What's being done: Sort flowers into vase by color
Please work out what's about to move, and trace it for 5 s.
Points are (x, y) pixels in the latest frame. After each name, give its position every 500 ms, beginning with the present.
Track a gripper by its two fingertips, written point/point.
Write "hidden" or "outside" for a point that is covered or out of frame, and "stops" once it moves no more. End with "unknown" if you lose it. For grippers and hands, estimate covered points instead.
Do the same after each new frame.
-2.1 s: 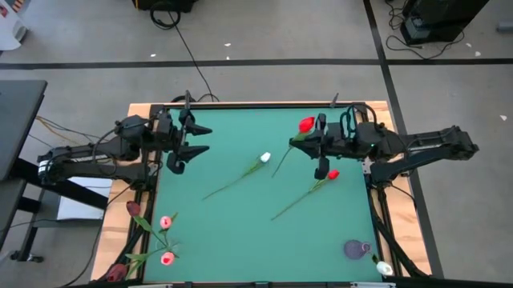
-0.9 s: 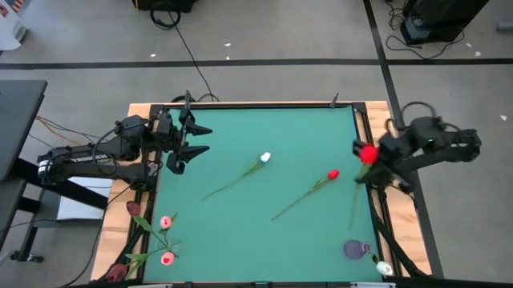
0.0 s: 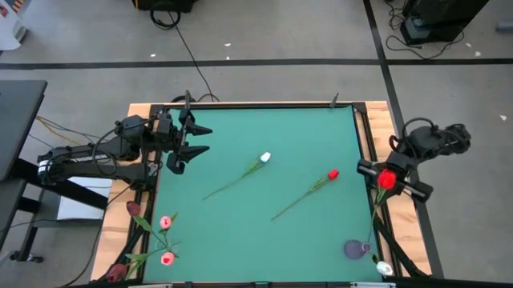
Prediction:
red tulip: (380, 198) (376, 210) (376, 212) (376, 214) (377, 215) (380, 213) (382, 215) (382, 223) (383, 229) stops
robot's right gripper: (377, 205)/(376, 205) (374, 217)/(373, 217) (377, 218)/(376, 218) (377, 218)/(376, 217) (371, 219)/(370, 219) (378, 217)/(377, 216) (383, 223)/(381, 222) (393, 230)/(383, 227) (427, 225)/(409, 224) (399, 235)/(383, 233) (393, 235)/(379, 231)

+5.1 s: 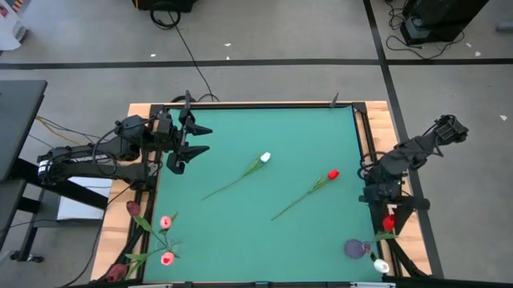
red tulip: (382, 233) (384, 233) (378, 234) (381, 234) (379, 236) (375, 236) (369, 231) stops
robot's right gripper: (397, 235)/(383, 232) (403, 235)/(388, 234) (393, 237)/(377, 233) (391, 236)/(376, 233) (389, 237)/(377, 235) (394, 240)/(370, 236) (382, 237)/(360, 227) (361, 214)/(343, 199) (321, 155)/(318, 144) (275, 148)/(281, 146) (285, 166)/(298, 171)

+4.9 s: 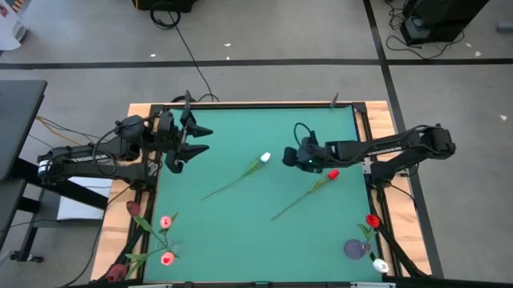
white tulip: (244, 174) (244, 174) (244, 174) (244, 174) (244, 174) (243, 173) (249, 164) (258, 149) (268, 134) (272, 137) (286, 138)
robot's left gripper: (213, 132)/(209, 147) (212, 132)/(208, 145) (215, 129)/(213, 140) (227, 153)/(232, 162) (236, 168)/(241, 177) (241, 171)/(243, 178) (245, 167)/(245, 168) (256, 137)/(256, 138) (267, 143)/(267, 143) (269, 147)/(269, 148) (269, 148)/(270, 150)
robot's right gripper: (281, 160)/(294, 164) (291, 178)/(306, 185) (281, 169)/(294, 176) (283, 175)/(296, 180) (283, 180)/(297, 183) (286, 184)/(300, 186) (280, 173)/(291, 174) (277, 146)/(282, 136) (269, 145)/(273, 137) (270, 142)/(271, 137) (270, 140)/(270, 138)

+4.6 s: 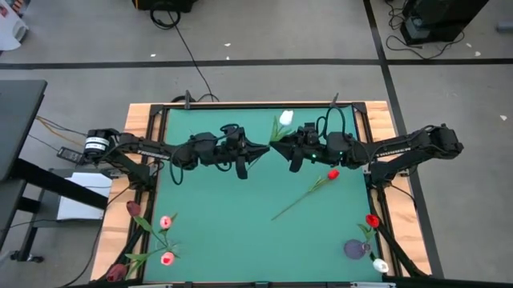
white tulip: (273, 138) (290, 138) (307, 138) (333, 152) (365, 181) (390, 200) (390, 217) (386, 227) (383, 238) (379, 250) (380, 250)
robot's left gripper: (269, 148)/(270, 148) (269, 149)/(270, 152) (254, 155)/(252, 168) (245, 147)/(242, 161) stops
robot's right gripper: (270, 142)/(271, 137) (270, 140)/(270, 140) (283, 151)/(283, 151) (338, 150)/(338, 150) (368, 187)/(368, 186) (398, 197)/(398, 197) (393, 220)/(393, 220) (387, 227)/(387, 227) (406, 235)/(389, 229) (438, 226)/(411, 223) (348, 163)/(342, 152)

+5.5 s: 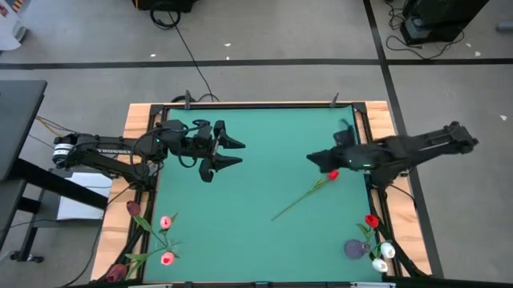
red tulip: (312, 190) (311, 191) (310, 191) (310, 190) (311, 174) (313, 152) (355, 148) (399, 170) (402, 190) (395, 198) (387, 204)
robot's left gripper: (245, 146)/(242, 160) (245, 147)/(242, 160) (245, 136)/(244, 148) stops
robot's right gripper: (307, 156)/(312, 153) (312, 178)/(322, 179) (316, 183)/(325, 185) (319, 182)/(324, 184) (310, 154)/(311, 155) (309, 146)/(309, 145) (349, 146)/(349, 146) (396, 170)/(395, 169) (402, 190)/(402, 190) (391, 196)/(391, 196) (385, 205)/(384, 205)

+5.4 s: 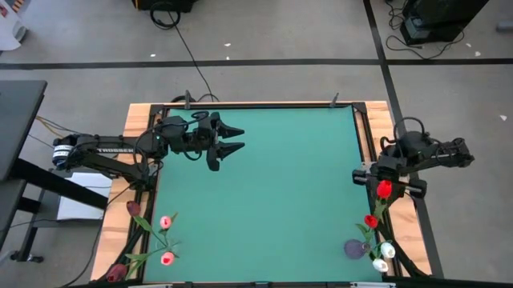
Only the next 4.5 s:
red tulip: (380, 208) (383, 208) (380, 215) (380, 224) (380, 228) stops
robot's left gripper: (244, 132)/(245, 144) (244, 132)/(245, 144) (244, 132)/(245, 144) (244, 132)/(245, 144) (244, 132)/(245, 144) (243, 127)/(244, 139) (241, 125)/(240, 136) (231, 129)/(230, 133) (215, 139)/(215, 140) (205, 149)/(205, 149)
robot's right gripper: (384, 209)/(374, 207) (404, 215)/(384, 213) (391, 225)/(373, 224) (402, 232)/(381, 231) (349, 205)/(331, 197) (306, 148)/(305, 147) (290, 136)/(290, 136) (295, 140)/(295, 140) (319, 143)/(319, 143) (314, 152)/(314, 152)

